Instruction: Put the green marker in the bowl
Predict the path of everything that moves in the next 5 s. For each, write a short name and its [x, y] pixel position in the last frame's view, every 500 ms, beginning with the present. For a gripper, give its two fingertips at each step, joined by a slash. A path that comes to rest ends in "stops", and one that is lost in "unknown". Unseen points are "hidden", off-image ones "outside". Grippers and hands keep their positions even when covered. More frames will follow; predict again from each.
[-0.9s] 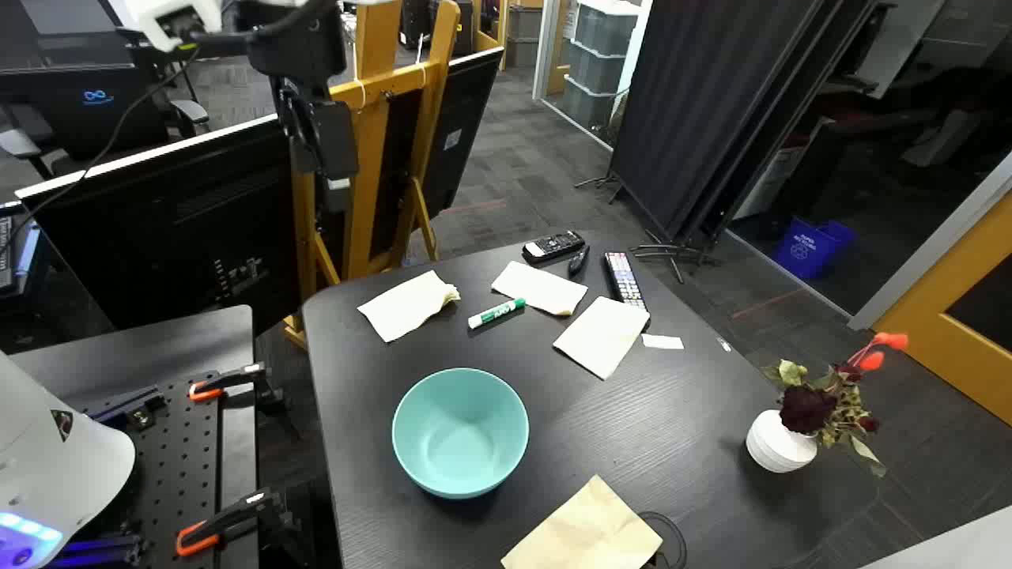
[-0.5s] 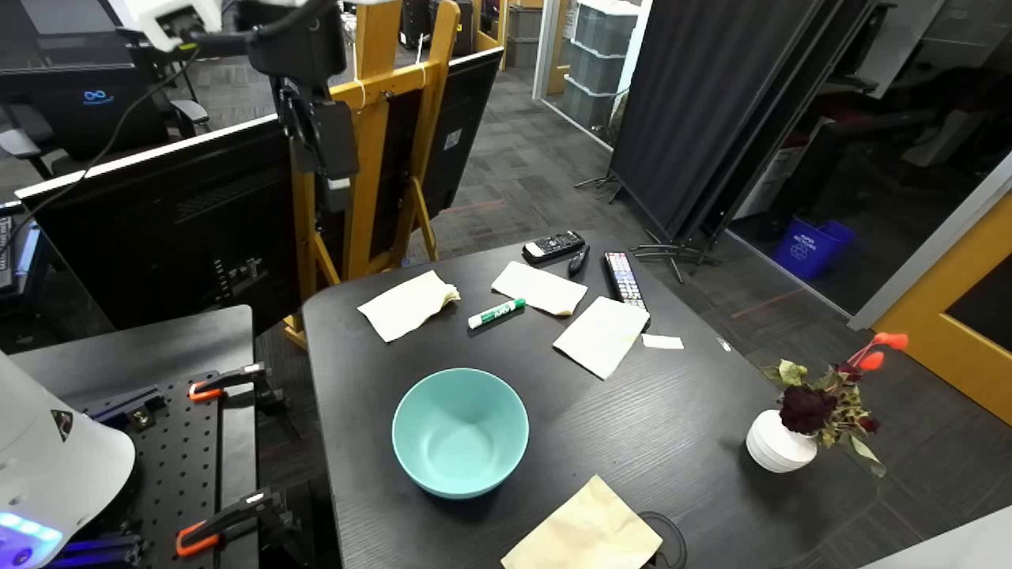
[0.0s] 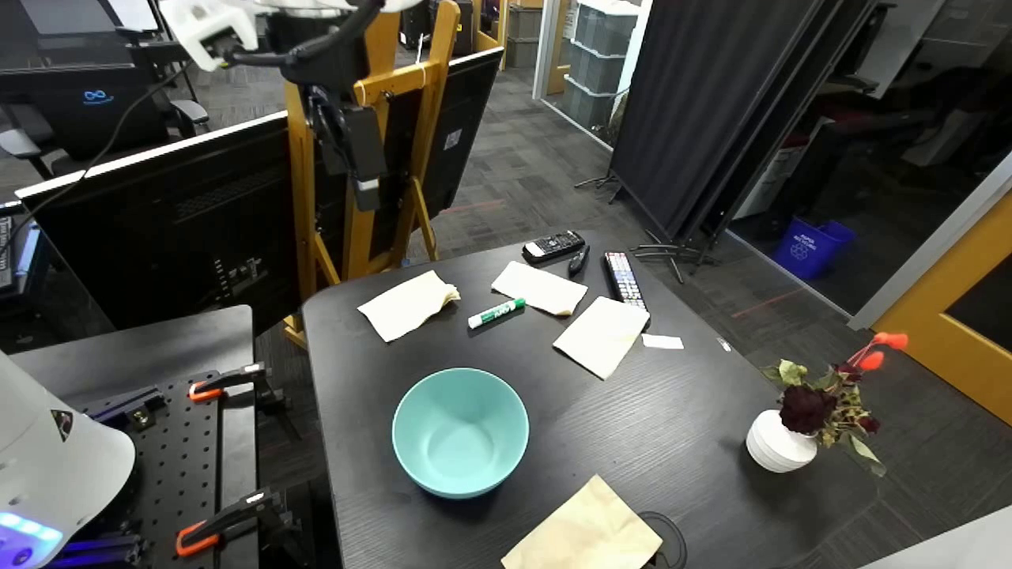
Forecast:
green marker: [496, 313] [496, 313] [496, 313] [496, 313] [496, 313] [496, 313] [496, 313] [496, 313] [503, 310] [521, 280] [498, 295]
gripper: [373, 206]/[341, 173] [448, 229]/[418, 198] [490, 262]/[461, 231] [506, 289]/[478, 258] [517, 305]/[491, 275] [518, 314]/[493, 286] [517, 319]/[493, 293] [511, 318]/[499, 305] [515, 311]/[510, 306] [532, 285]/[529, 278] [513, 285]/[515, 277]

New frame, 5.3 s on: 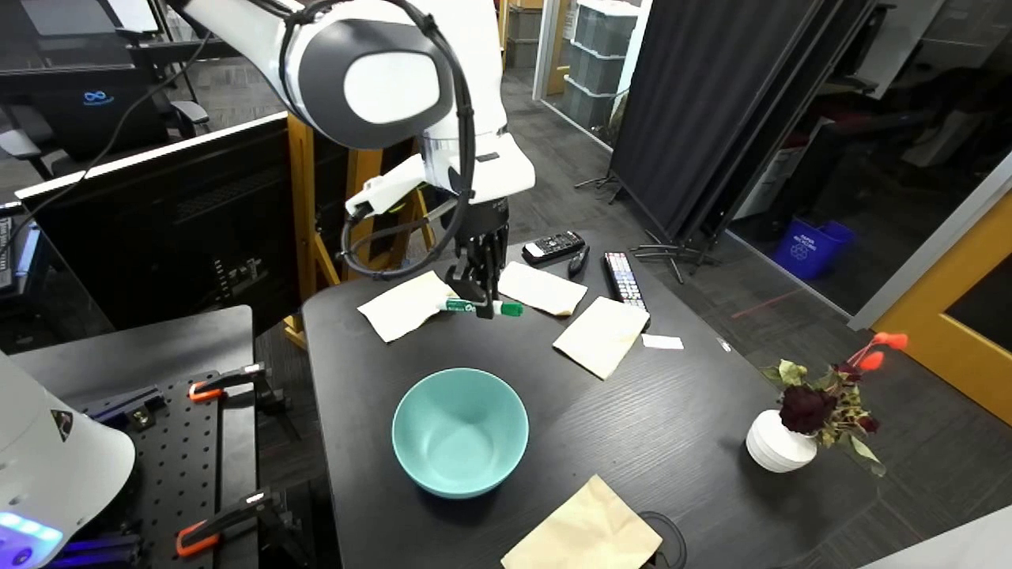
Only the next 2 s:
green marker: [481, 307] [469, 341] [458, 375] [450, 404] [454, 411]
gripper: [489, 313]/[493, 305] [471, 355]/[478, 345] [460, 394]/[469, 383] [456, 414]/[465, 404] [459, 419]/[470, 406]

